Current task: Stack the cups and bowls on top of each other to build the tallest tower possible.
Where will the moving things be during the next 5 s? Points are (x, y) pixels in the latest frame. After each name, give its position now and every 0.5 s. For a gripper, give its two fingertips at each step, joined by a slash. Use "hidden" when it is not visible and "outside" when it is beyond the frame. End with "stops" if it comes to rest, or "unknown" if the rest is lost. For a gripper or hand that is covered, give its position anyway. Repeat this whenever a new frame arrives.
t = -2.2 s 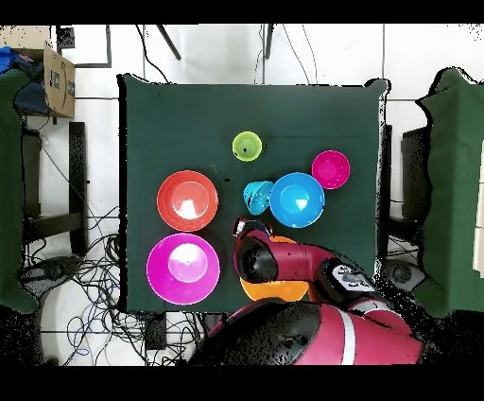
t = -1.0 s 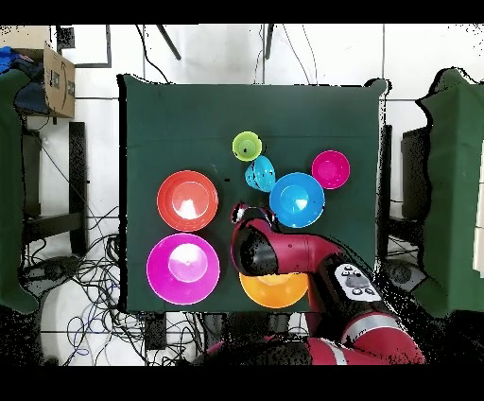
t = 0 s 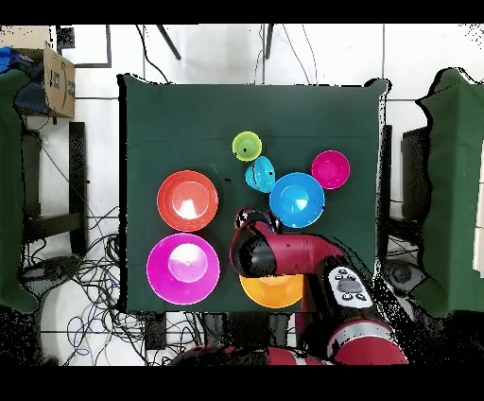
teal cup: (260, 174) (260, 174) (260, 174) (260, 174) (260, 174) (260, 174) (260, 174) (261, 178) (261, 181) (262, 183) (263, 186)
gripper: (251, 205)/(265, 208) (257, 206)/(271, 209) (259, 193)/(274, 196) (254, 174)/(268, 177) (246, 167)/(261, 170) (246, 170)/(261, 173) (243, 178)/(257, 179) (240, 185)/(254, 186) (240, 190)/(253, 191) (245, 189)/(247, 189) (246, 189)/(246, 189)

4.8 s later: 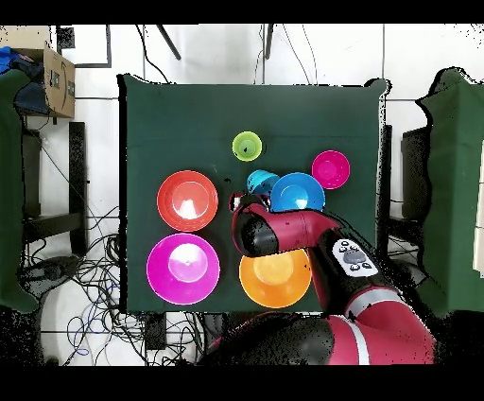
teal cup: (262, 185) (264, 188) (271, 200) (275, 204) hidden (259, 186) (265, 168) (267, 143) (261, 127) (259, 122) (269, 124)
blue bowl: (297, 200) (298, 200) (310, 216) (313, 219) (313, 219) (313, 219) (313, 219) hidden hidden hidden hidden
gripper: (246, 188)/(246, 188) (248, 191)/(248, 191) (254, 200)/(254, 200) (256, 200)/(256, 200) (248, 199)/(248, 199) (241, 190)/(241, 190) (247, 161)/(247, 161) (248, 136)/(248, 136) (241, 120)/(241, 120) (239, 118)/(239, 118) (252, 120)/(252, 120)

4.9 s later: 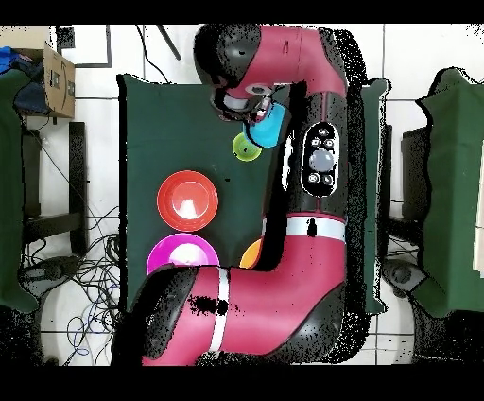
teal cup: (267, 124) (277, 124) (276, 124) (267, 126) (256, 129) (251, 139) (252, 152) (251, 156) (249, 155) (244, 153) (242, 153)
gripper: (249, 119)/(249, 119) (259, 119)/(259, 119) (260, 119)/(260, 119) (251, 120)/(251, 120) (241, 124)/(241, 124) (234, 131)/(234, 131) (237, 144)/(237, 144) (239, 150)/(239, 150) (236, 148)/(236, 148) (230, 144)/(230, 144) (228, 144)/(228, 144)

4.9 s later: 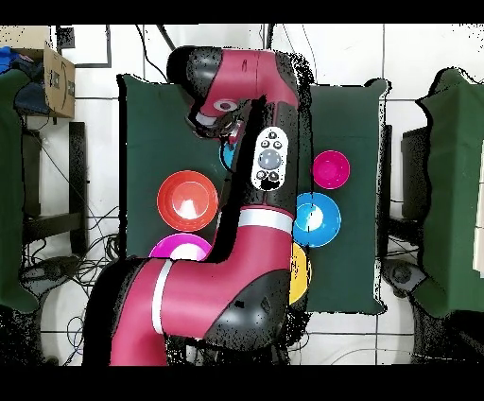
teal cup: (242, 153) (242, 152) (244, 143) (246, 142) (247, 142) (247, 142) (248, 143) (246, 142) (246, 141) (247, 145) (250, 143)
gripper: (228, 144)/(228, 144) (229, 143)/(229, 143) (231, 133)/(231, 133) (233, 132)/(233, 132) (234, 132)/(234, 132) (234, 132)/(234, 132) (227, 128)/(241, 133) (228, 125)/(242, 129) (229, 125)/(243, 130) (231, 135)/(245, 140) (234, 143)/(248, 149)

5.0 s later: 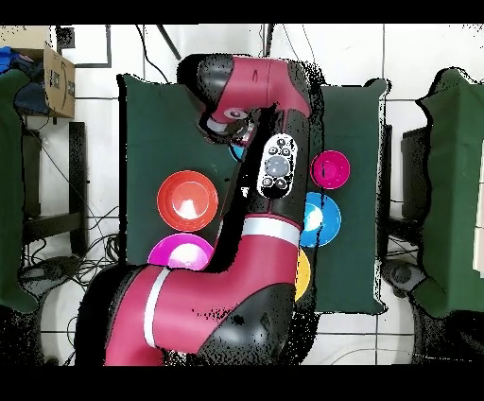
gripper: (233, 143)/(247, 148) (225, 135)/(239, 141) (222, 132)/(236, 138) (223, 136)/(237, 142) (227, 135)/(240, 141) (229, 136)/(242, 142) (229, 139)/(242, 146) (229, 139)/(242, 146) (229, 139)/(242, 146) (229, 138)/(242, 144) (228, 132)/(242, 138)

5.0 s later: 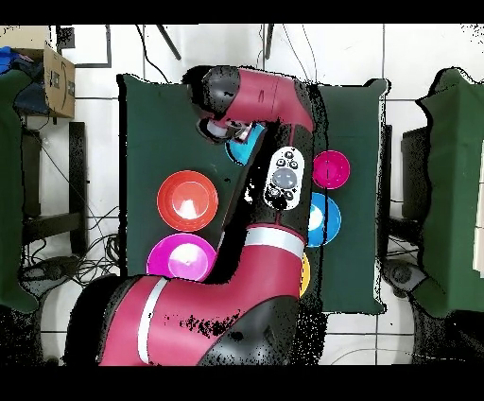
gripper: (228, 131)/(242, 138) (227, 123)/(241, 130) (228, 122)/(243, 129) (237, 111)/(253, 118) (257, 97)/(273, 105) (272, 100)/(288, 109) (278, 114)/(294, 123) (286, 125)/(302, 135) (289, 131)/(305, 141) stops

